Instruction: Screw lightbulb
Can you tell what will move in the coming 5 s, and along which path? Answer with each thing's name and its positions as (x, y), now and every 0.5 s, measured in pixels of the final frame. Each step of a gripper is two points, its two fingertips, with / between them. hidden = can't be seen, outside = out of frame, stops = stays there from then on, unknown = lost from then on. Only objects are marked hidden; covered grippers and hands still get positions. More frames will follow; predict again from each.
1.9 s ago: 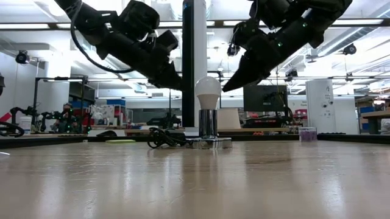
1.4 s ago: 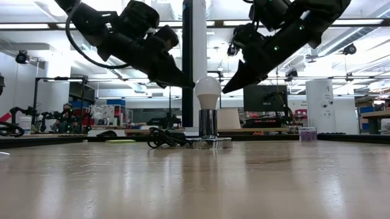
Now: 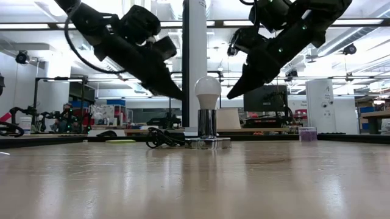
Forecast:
black bundled power cord: (165, 138) (165, 138) (165, 138) (167, 138) (169, 137) (171, 137) stops
robot's left gripper: (186, 100)/(186, 100) (193, 90)/(193, 90) (192, 91)/(192, 91) (193, 96)/(193, 96) (195, 88)/(195, 88) (194, 94)/(194, 94) (195, 92)/(195, 92) (194, 94)/(194, 94) (193, 93)/(193, 93) (185, 100)/(185, 100) (192, 89)/(192, 89)
robot's right gripper: (229, 96)/(229, 96) (224, 90)/(224, 90) (225, 93)/(225, 93) (223, 90)/(223, 90) (221, 88)/(221, 88) (221, 88)/(221, 88) (221, 90)/(221, 90) (222, 91)/(222, 91) (222, 92)/(222, 92) (228, 98)/(228, 98) (221, 91)/(221, 91)

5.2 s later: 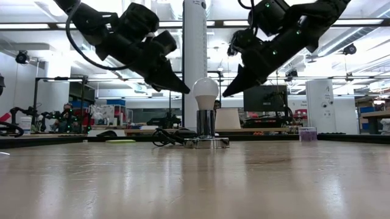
robot's left gripper: (189, 92)/(189, 92) (191, 89)/(191, 89) (186, 93)/(186, 93) (188, 87)/(188, 87) (191, 86)/(191, 86) (190, 86)/(190, 86) (187, 83)/(187, 83) (187, 85)/(187, 85) (186, 87)/(186, 87) stops
robot's right gripper: (224, 94)/(224, 94) (221, 91)/(221, 91) (222, 93)/(222, 93) (220, 90)/(220, 90) (218, 87)/(218, 87) (219, 89)/(219, 89) (223, 94)/(223, 94) (219, 89)/(219, 89) stops

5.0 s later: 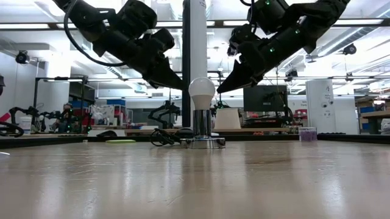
robot's left gripper: (187, 89)/(187, 89) (184, 91)/(184, 91) (186, 88)/(186, 88) (183, 94)/(183, 94) (185, 89)/(185, 89) (180, 95)/(180, 95) (186, 91)/(186, 91) (182, 96)/(182, 96) (186, 91)/(186, 91) (185, 90)/(185, 90) (180, 91)/(180, 91)
robot's right gripper: (219, 90)/(219, 90) (219, 90)/(219, 90) (216, 89)/(216, 89) (216, 94)/(216, 94) (215, 93)/(215, 93) (220, 99)/(220, 99) (214, 91)/(214, 91) (218, 96)/(218, 96) (216, 93)/(216, 93) (214, 91)/(214, 91) (219, 96)/(219, 96)

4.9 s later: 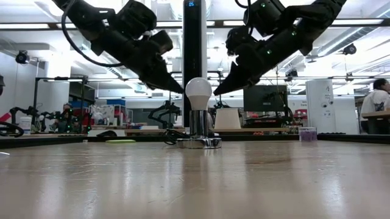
robot's left gripper: (184, 92)/(184, 92) (167, 78)/(167, 78) (140, 56)/(140, 56) (117, 48)/(117, 48) (108, 63)/(108, 63) (117, 53)/(117, 53) (149, 77)/(149, 77) (183, 89)/(183, 89) (186, 86)/(186, 86) stops
robot's right gripper: (215, 92)/(215, 92) (226, 92)/(226, 92) (233, 67)/(233, 67) (249, 57)/(249, 57) (265, 53)/(265, 53) (260, 43)/(260, 43) (229, 73)/(229, 73) (216, 78)/(216, 78) (216, 78)/(216, 78) (212, 82)/(212, 82) (211, 88)/(211, 88)

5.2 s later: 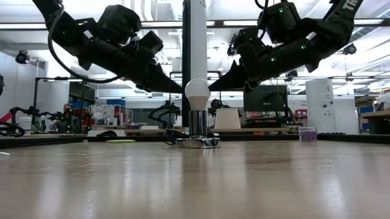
white light bulb: (197, 96) (198, 96) (200, 97) (202, 97) (203, 97) (203, 97) (205, 97) (206, 97) stops
chrome lamp base with socket: (198, 133) (198, 133) (200, 133) (202, 133) (203, 133) (203, 133) (204, 133) (206, 133) stops
robot's left gripper: (184, 91)/(184, 91) (186, 94)/(186, 94) (189, 98)/(189, 98) (185, 96)/(185, 96) (189, 90)/(189, 90) (192, 91)/(192, 91) (202, 97)/(202, 97) (201, 99)/(201, 99) (201, 99)/(201, 99) (200, 100)/(200, 100) (196, 106)/(196, 106)
robot's right gripper: (211, 88)/(211, 88) (203, 76)/(203, 76) (204, 86)/(204, 86) (211, 87)/(211, 87) (211, 84)/(211, 84) (218, 76)/(218, 76) (216, 81)/(216, 81) (219, 81)/(219, 81) (219, 85)/(219, 85) (222, 89)/(222, 89) (228, 97)/(228, 97)

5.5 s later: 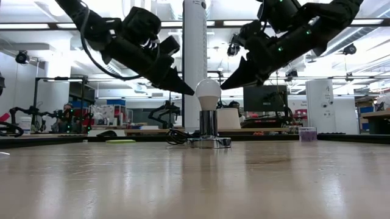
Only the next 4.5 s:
robot's right gripper: (223, 86)/(223, 86) (226, 94)/(226, 94) (221, 87)/(221, 87) (222, 88)/(222, 88) (222, 82)/(222, 82) (223, 90)/(223, 90) (221, 87)/(221, 87) (224, 90)/(224, 90) (222, 85)/(222, 85) (222, 86)/(222, 86)

